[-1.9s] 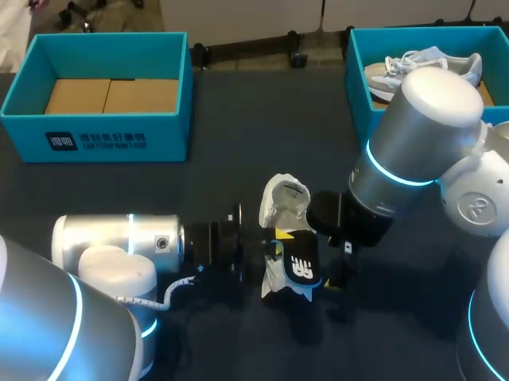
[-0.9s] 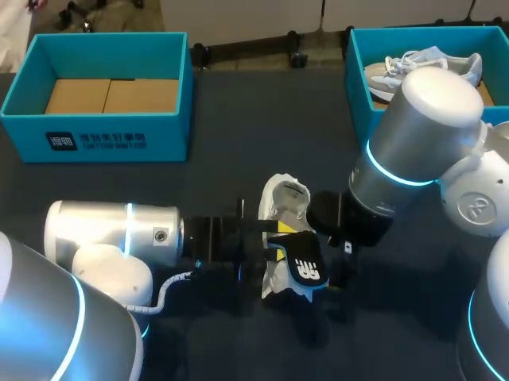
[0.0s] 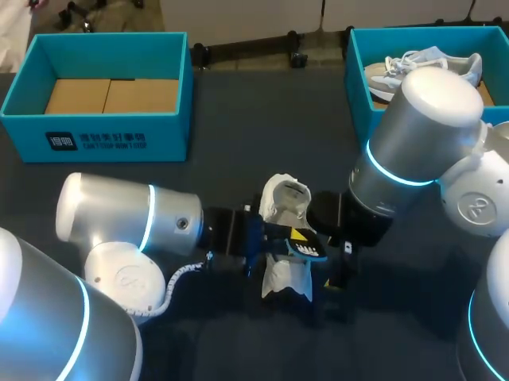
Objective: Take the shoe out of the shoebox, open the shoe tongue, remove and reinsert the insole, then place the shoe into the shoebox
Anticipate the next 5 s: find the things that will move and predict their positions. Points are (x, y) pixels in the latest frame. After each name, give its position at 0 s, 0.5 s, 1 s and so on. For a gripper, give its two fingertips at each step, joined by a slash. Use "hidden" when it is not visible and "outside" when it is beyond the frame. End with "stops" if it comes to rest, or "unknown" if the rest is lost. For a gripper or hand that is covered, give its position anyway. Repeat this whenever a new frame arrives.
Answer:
black and blue insole: (300, 244) (293, 245) (287, 247) (289, 242) stops
robot's left gripper: (304, 242)/(304, 245) (298, 237)/(298, 240) (291, 240)/(291, 243) (296, 236)/(294, 250) (295, 243)/(294, 251) (289, 245)/(288, 248) (293, 242)/(292, 247) (295, 239)/(293, 251) (296, 247)/(295, 250) (287, 244)/(287, 246) (295, 244)/(295, 246)

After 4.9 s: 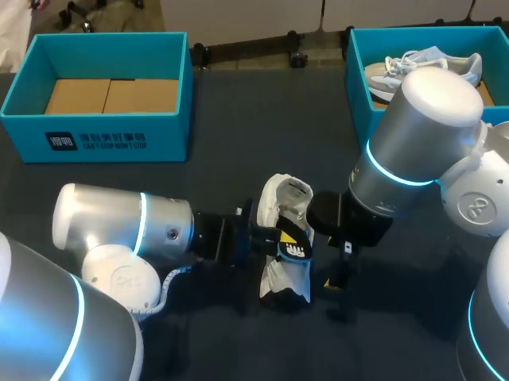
robot's left gripper: (294, 243)/(293, 246) (298, 240)/(296, 253) (297, 248)/(297, 251) (292, 247)/(292, 250) (295, 244)/(295, 246) (293, 237)/(291, 250) (294, 251)/(293, 254) (291, 247)/(290, 249) (298, 240)/(294, 256) stops

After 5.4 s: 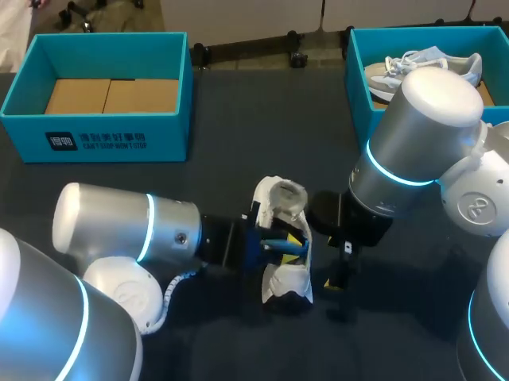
robot's left gripper: (298, 247)/(297, 253) (291, 236)/(287, 255) (286, 233)/(282, 253) (273, 231)/(267, 250) (283, 238)/(275, 258) (269, 230)/(258, 251) (250, 221)/(237, 240) (254, 212)/(238, 228) (257, 194)/(221, 217) (258, 191)/(228, 203) (255, 196)/(238, 200)
robot's right gripper: (330, 287)/(333, 249) (330, 287)/(333, 249) (330, 287)/(333, 249) (330, 287)/(333, 249) (330, 287)/(333, 249) (330, 287)/(333, 249) (332, 286)/(334, 248) (369, 276)/(366, 239) (406, 272)/(402, 235) (410, 274)/(406, 237) (410, 274)/(406, 236)

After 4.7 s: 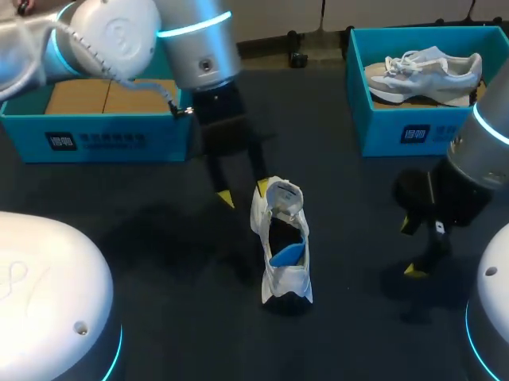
robot's left gripper: (260, 196)/(234, 204) (250, 197)/(245, 198) (259, 211)/(258, 211) (282, 235)/(282, 235) (289, 258)/(288, 258) (288, 262)/(288, 262) (292, 244)/(291, 244) (299, 248)/(298, 248) (299, 263)/(299, 263) (288, 245)/(287, 245) (298, 242)/(297, 242)

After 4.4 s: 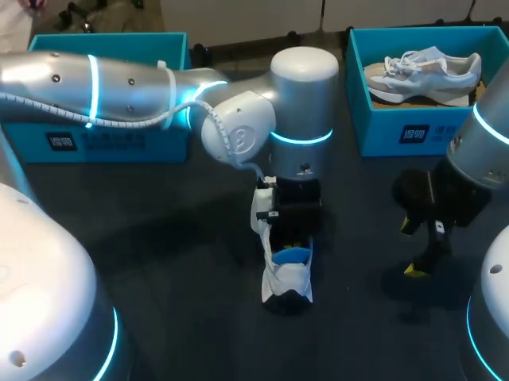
robot's left gripper: (291, 252)/(290, 252) (295, 239)/(294, 239) (300, 255)/(299, 255) (290, 238)/(289, 239) (303, 242)/(302, 242) (305, 261)/(305, 261) (300, 263)/(300, 264) (300, 246)/(299, 246) (304, 243)/(304, 244) (304, 256)/(303, 257) (305, 260)/(305, 261)

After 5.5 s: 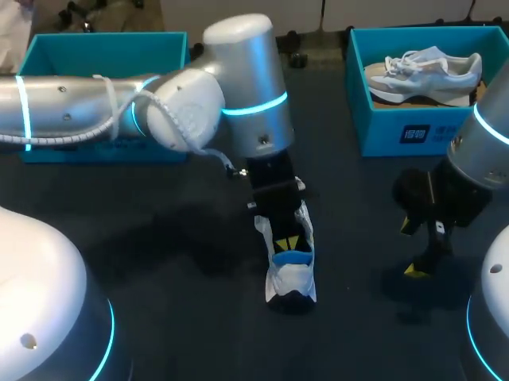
robot's left gripper: (290, 250)/(290, 251) (275, 238)/(274, 238) (294, 243)/(293, 244) (305, 258)/(304, 258) (302, 266)/(301, 266) (299, 278)/(298, 278) (292, 260)/(291, 260) (290, 250)/(289, 250) (306, 251)/(305, 251) (300, 261)/(300, 261) (293, 241)/(292, 242)

